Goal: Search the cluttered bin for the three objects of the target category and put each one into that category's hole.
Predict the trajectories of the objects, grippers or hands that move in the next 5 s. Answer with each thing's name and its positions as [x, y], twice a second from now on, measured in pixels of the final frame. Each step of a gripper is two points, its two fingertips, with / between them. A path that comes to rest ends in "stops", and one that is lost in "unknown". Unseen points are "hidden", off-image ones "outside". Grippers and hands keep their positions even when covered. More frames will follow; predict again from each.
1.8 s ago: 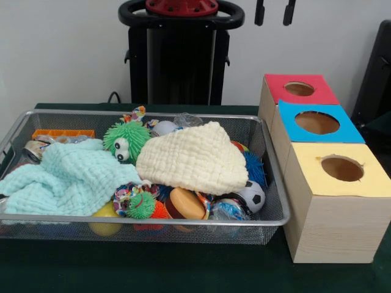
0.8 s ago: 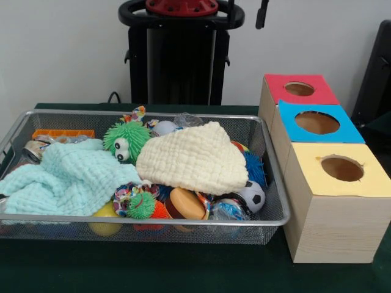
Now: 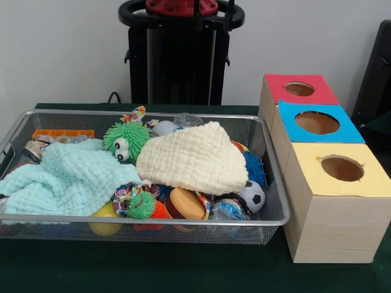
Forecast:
gripper: [220, 31]/[198, 30] [204, 34]/[182, 32] [212, 40]/[191, 40] [226, 48]/[206, 49] [234, 59]/[213, 61] [241, 77]/[219, 79] [242, 88]/[220, 90] [241, 100]/[218, 103] [236, 114]/[214, 116] [234, 128]/[212, 131] [234, 144]/[213, 147]

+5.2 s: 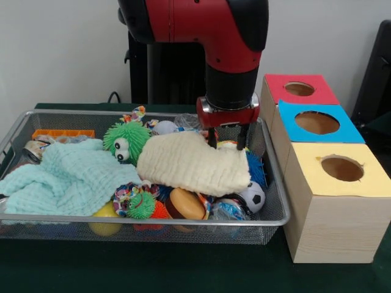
gripper: [235, 149]/[214, 153] [240, 157]/[219, 160] [242, 135]/[220, 139] [242, 125]/[219, 128] [243, 132]/[218, 135] [242, 147]/[217, 149] [241, 158]/[216, 161] [241, 174]/[215, 176] [235, 177]/[209, 180] [229, 189]/[202, 191] [224, 204]/[195, 206]

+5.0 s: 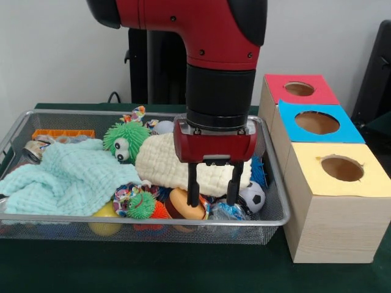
gripper: [224, 204]/[195, 206] [225, 211]/[197, 213] [226, 210]/[200, 213] [226, 209]/[200, 211] [229, 202]/[204, 204] [230, 197]/[208, 200] [231, 201]/[208, 205] [232, 200]/[209, 204] [233, 198]/[209, 201] [236, 204]/[212, 208] [238, 212]/[213, 215]

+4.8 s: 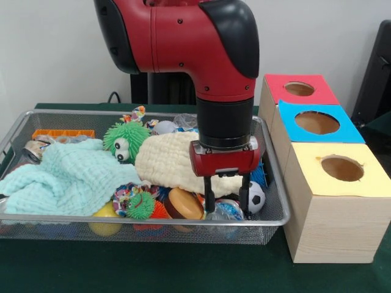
crushed clear plastic bottle with blue label: [224, 219] [224, 220] [223, 219] [222, 218] [222, 218] [222, 219] [222, 216] [215, 192] [214, 165] [213, 139] [217, 118]
cream quilted cloth: [192, 164] [192, 164] [192, 164] [192, 164] [192, 164] [192, 164] [192, 164] [189, 157] [185, 154] [183, 154] [188, 164]
gripper: [237, 207]/[213, 210] [238, 217]/[213, 220] [237, 219]/[213, 222] [235, 219]/[212, 222] [236, 219]/[212, 222] [231, 220]/[219, 222] [231, 217]/[219, 219] [225, 185]/[214, 186] [222, 156]/[211, 157] [222, 138]/[210, 139] [228, 116]/[216, 117]

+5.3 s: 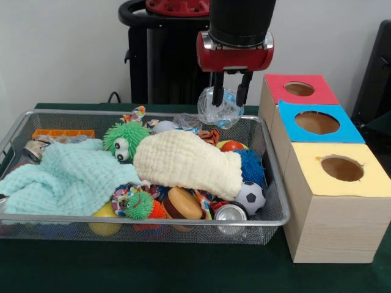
crushed clear plastic bottle with blue label: [221, 107] [232, 92] [249, 80] [262, 72] [266, 72] [269, 75] [280, 74] [291, 77] [300, 86] [313, 97] [314, 108]
gripper: [234, 101]/[222, 101] [248, 85]/[236, 85] [267, 73]/[255, 74] [276, 68]/[265, 68] [275, 72]/[264, 73] [283, 71]/[272, 71] [297, 70]/[286, 70] [303, 75]/[292, 75] [319, 85]/[308, 85] [328, 97]/[317, 97] [324, 106]/[313, 106]

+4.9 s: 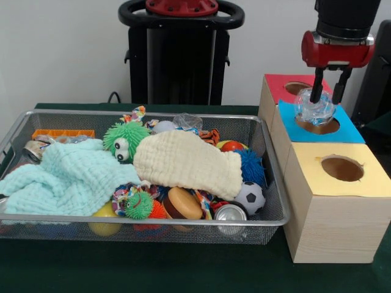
crushed clear plastic bottle with blue label: [315, 107] [311, 110] [313, 113] [316, 113] [316, 115] hidden hidden hidden hidden hidden hidden
gripper: [328, 102]/[317, 102] [322, 106]/[311, 106] [324, 107]/[313, 107] [328, 107]/[317, 107] [328, 108]/[317, 108] [331, 111]/[313, 111] [332, 112]/[310, 112] [328, 110]/[306, 110] [304, 89]/[281, 88] [253, 77]/[229, 74] [205, 75]/[183, 71]

